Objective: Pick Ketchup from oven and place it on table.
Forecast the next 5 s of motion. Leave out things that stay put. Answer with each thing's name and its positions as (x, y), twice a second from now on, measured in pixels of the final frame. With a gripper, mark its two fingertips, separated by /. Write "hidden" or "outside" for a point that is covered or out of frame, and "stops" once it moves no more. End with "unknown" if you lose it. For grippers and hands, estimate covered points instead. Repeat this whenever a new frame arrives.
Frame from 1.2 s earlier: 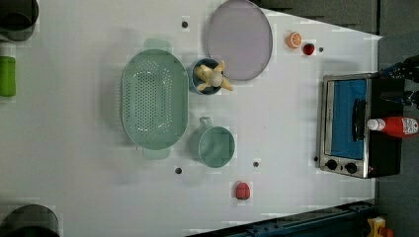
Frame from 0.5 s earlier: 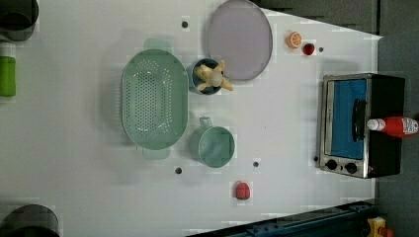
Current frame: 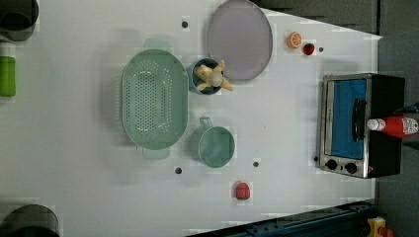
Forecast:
red ketchup bottle: (396, 126) (396, 126) (396, 126) (395, 127) (395, 128) (404, 117) (391, 93) (337, 100) (276, 125) (263, 126) (261, 122)
black robot gripper: (399, 111)/(411, 133) outside (409, 116)/(411, 137) (407, 117)/(407, 140) (404, 119)/(403, 143) (409, 117)/(409, 139) outside (339, 82)/(351, 105) (279, 110)/(292, 128) (270, 107)/(283, 127) (308, 89)/(320, 114)

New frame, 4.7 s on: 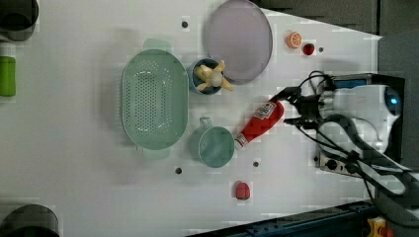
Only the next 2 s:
black robot gripper: (271, 100)/(285, 121) (338, 80)/(348, 108) (399, 64)/(407, 97) (398, 78)/(410, 111) (397, 87)/(412, 121)

